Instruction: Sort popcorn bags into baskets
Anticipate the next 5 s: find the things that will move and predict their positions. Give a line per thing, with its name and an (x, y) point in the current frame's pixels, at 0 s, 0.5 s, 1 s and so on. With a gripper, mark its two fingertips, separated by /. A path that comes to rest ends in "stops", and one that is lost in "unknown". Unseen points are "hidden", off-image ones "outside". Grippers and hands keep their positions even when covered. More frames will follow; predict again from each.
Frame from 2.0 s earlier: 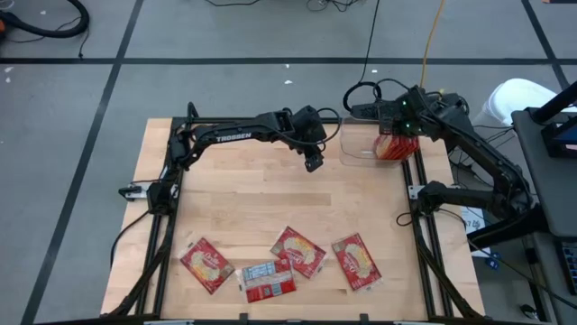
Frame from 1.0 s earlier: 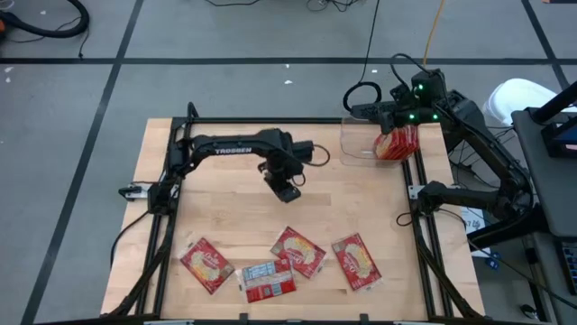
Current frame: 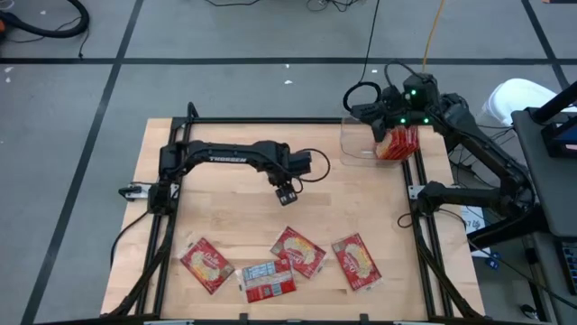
red popcorn bag: (298, 252) (298, 252) (298, 252) (298, 252) (301, 253) (305, 253) (308, 245) (305, 232) (299, 231) (297, 230) (294, 228)
robot's left gripper: (279, 179)/(284, 190) (289, 194)/(293, 204) (280, 230)/(284, 242) (267, 234)/(276, 250) (272, 240)/(278, 250) (280, 250)/(281, 253) (291, 237)/(291, 237) (291, 224)/(291, 224) (291, 220)/(291, 221) (291, 220)/(291, 221) (292, 214)/(292, 214)
robot's right gripper: (360, 118)/(361, 116) (333, 158)/(334, 155) (330, 207)/(331, 204) (321, 229)/(322, 225) (317, 231)/(317, 228) (316, 231)/(317, 228) (316, 233)/(317, 230) (305, 238)/(307, 230) (305, 232)/(311, 216) (304, 231)/(308, 222) (307, 228)/(308, 226)

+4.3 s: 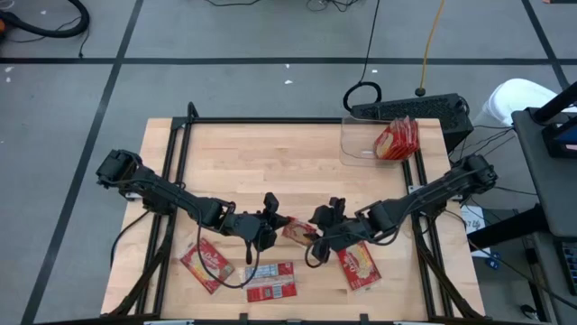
red popcorn bag: (298, 231) (295, 229) (292, 227) (290, 226) (313, 199) (346, 142) (351, 137) (347, 146) (343, 155) (315, 188) (303, 216)
robot's left gripper: (291, 220)/(291, 221) (292, 217)/(291, 217) (293, 212)/(293, 212) (292, 218)/(292, 219) (278, 177)/(283, 188) (283, 182)/(287, 195) (284, 189)/(287, 199) (284, 187)/(288, 197) (292, 175)/(296, 186) (276, 180)/(279, 191) (273, 183)/(276, 200)
robot's right gripper: (304, 235)/(310, 222) (306, 228)/(307, 225) (304, 227)/(307, 221) (305, 225)/(306, 225) (319, 203)/(319, 203) (359, 145)/(359, 145) (383, 124)/(383, 124) (382, 122)/(382, 122) (349, 138)/(349, 138) (315, 178)/(315, 178) (308, 189)/(308, 189)

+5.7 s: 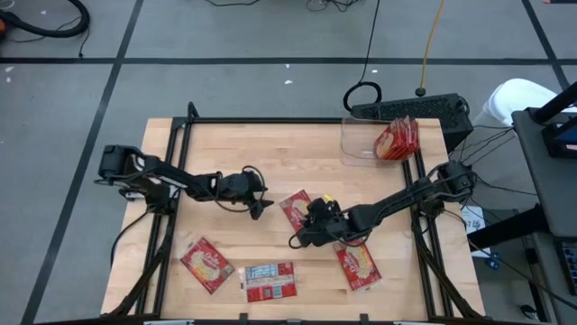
red popcorn bag: (302, 215) (304, 215) (302, 224) (300, 213) (297, 207) (295, 208) (298, 202) (325, 165) (348, 140) (367, 124) (375, 124)
robot's left gripper: (268, 190)/(273, 203) (283, 197)/(289, 210) (286, 212)/(286, 213) (293, 200)/(293, 200) (289, 196)/(289, 196) (289, 196)/(289, 197) (287, 187)/(287, 193) (265, 167)/(272, 182) (269, 174)/(273, 184) stops
robot's right gripper: (300, 221)/(304, 217) (300, 223)/(305, 218) (301, 224)/(306, 219) (304, 205)/(309, 197) (302, 210)/(309, 195) (297, 212)/(303, 203) (301, 203)/(302, 202) (330, 167)/(331, 167) (362, 137)/(363, 137) (375, 129)/(375, 128) (379, 127)/(379, 127)

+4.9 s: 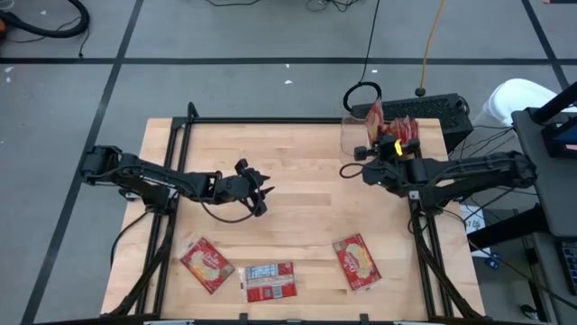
red popcorn bag: (375, 124) (376, 127) (376, 131) (376, 133) (377, 133) (377, 135) (377, 137) (376, 139) (378, 140) stops
robot's right gripper: (380, 127)/(380, 126) (380, 131)/(380, 130) (379, 136)/(379, 136) (380, 137)/(380, 137) (379, 138)/(379, 138) (380, 140)/(380, 140) (379, 141)/(381, 140) (379, 142)/(386, 141) (384, 137)/(391, 137) (380, 119)/(388, 117) (341, 146)/(348, 142)

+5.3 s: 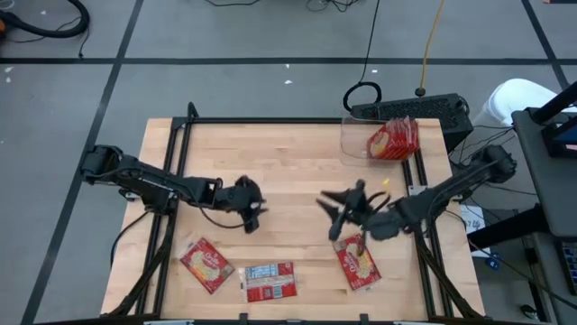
red popcorn bag: (269, 282) (269, 282) (269, 282) (269, 282) (270, 282) (270, 283) (270, 284) (277, 256) (284, 228) (284, 222) (287, 221)
robot's left gripper: (267, 200)/(269, 208) (261, 239)/(260, 248) (252, 258)/(251, 269) (248, 273)/(244, 288) (249, 275)/(248, 281) (252, 271)/(251, 276) (255, 266)/(255, 271) (258, 244)/(258, 250) (260, 222)/(263, 242) (263, 215)/(267, 230) (267, 214)/(269, 220)
robot's right gripper: (319, 196)/(323, 189) (310, 250)/(312, 243) (319, 271)/(321, 263) (296, 277)/(298, 263) (292, 276)/(294, 260) (291, 276)/(293, 263) (290, 276)/(291, 275) (287, 251)/(287, 251) (288, 240)/(288, 240) (304, 240)/(304, 236) (312, 232)/(308, 223)

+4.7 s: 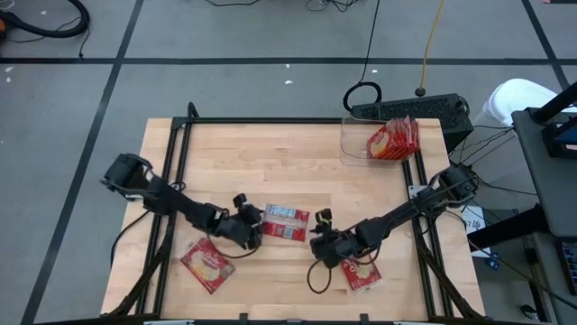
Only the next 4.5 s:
red popcorn bag: (284, 222) (289, 220) (290, 220) (288, 222) (285, 215) (286, 210) (288, 206) (291, 200) (294, 200) (297, 202)
robot's left gripper: (265, 212)/(268, 223) (268, 214)/(270, 219) (269, 214)/(271, 219) (269, 214)/(270, 220) (260, 225)/(259, 233) (269, 212)/(273, 232) (286, 198)/(287, 215) (289, 199)/(289, 200) stops
robot's right gripper: (311, 239)/(310, 231) (317, 229)/(311, 221) (311, 227)/(306, 221) (305, 227)/(305, 227) (301, 212)/(301, 212) (302, 212)/(302, 212) (302, 212)/(302, 212) (301, 204)/(301, 203) (310, 204)/(313, 196) (312, 197)/(318, 184)

